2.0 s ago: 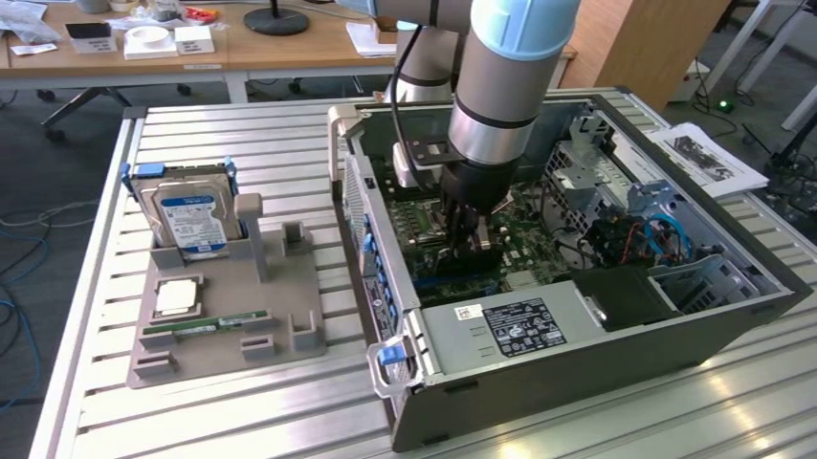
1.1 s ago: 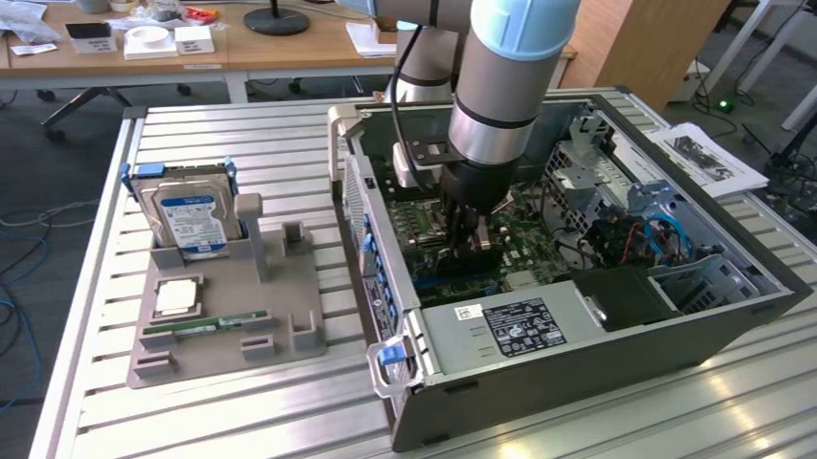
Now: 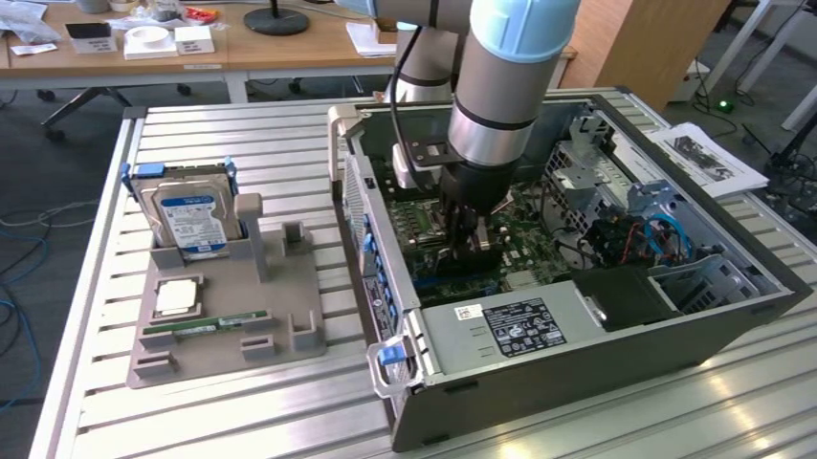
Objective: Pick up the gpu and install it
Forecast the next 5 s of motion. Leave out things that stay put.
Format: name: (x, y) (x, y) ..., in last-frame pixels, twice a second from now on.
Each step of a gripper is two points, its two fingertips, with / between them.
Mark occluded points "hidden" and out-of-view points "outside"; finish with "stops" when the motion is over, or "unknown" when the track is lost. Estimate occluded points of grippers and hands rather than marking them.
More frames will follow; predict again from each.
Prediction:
gripper: (450, 250)/(453, 260) (449, 245)/(455, 265) (447, 238)/(457, 268) (450, 230)/(460, 260) (452, 219)/(463, 249) (456, 207)/(467, 237) (458, 197)/(470, 228) (460, 190)/(472, 221) stops

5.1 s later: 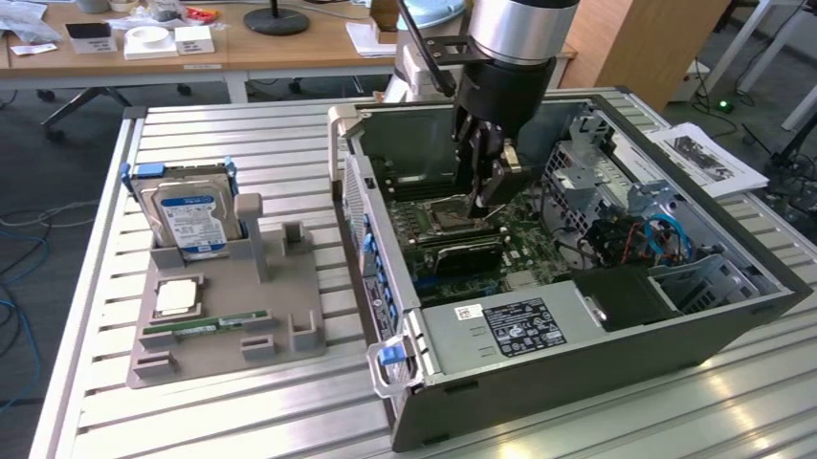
gripper: (461, 184)/(474, 215) (462, 185)/(474, 214) (463, 192)/(471, 210) (466, 198)/(468, 204) (467, 200)/(467, 201) (467, 200)/(467, 201) (465, 198)/(465, 198) (463, 194)/(463, 195) (461, 198)/(461, 199) (460, 203)/(460, 203) (459, 206)/(459, 207)

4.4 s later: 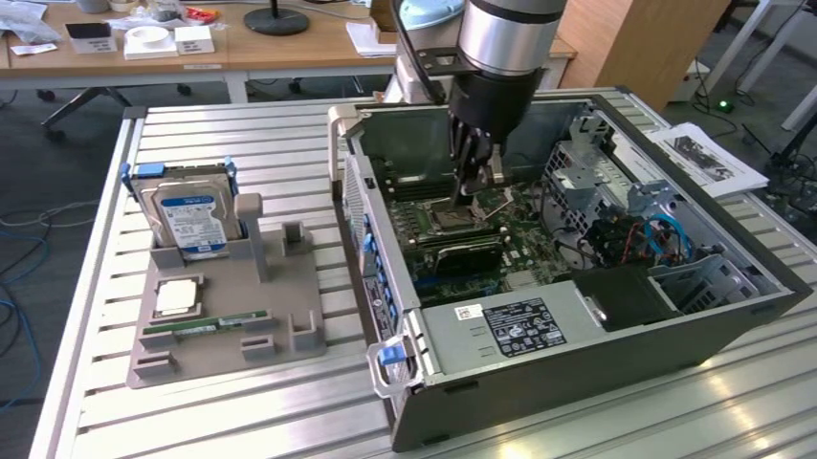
gripper: (460, 202)/(460, 203) (459, 206)/(459, 206) (459, 207)/(459, 207) (459, 209)/(459, 210) (458, 214)/(458, 214) (457, 219)/(457, 220) (455, 224)/(455, 224) (454, 227)/(454, 227) stops

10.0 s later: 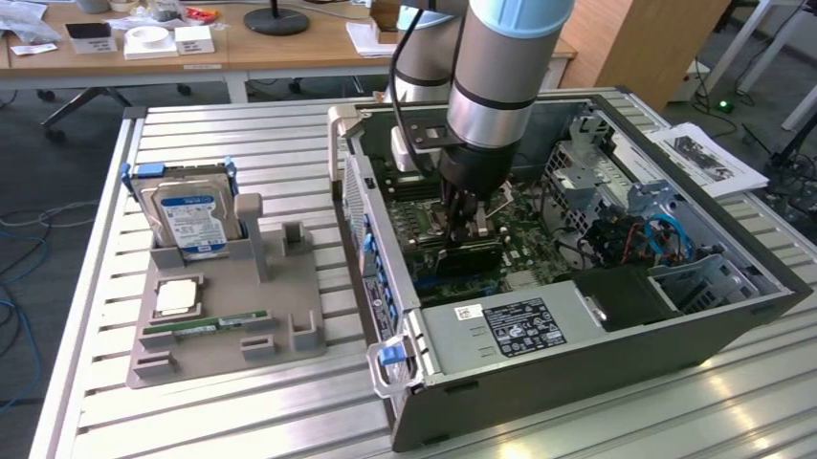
gripper: (451, 244)/(451, 244) (450, 244)/(451, 245) (450, 245)/(450, 245) (449, 246)/(449, 246) (449, 246)/(449, 247) (449, 246)/(449, 247) (449, 244)/(449, 244) (451, 236)/(451, 237) (454, 226)/(454, 227) (456, 218)/(457, 218) (458, 211)/(459, 212)

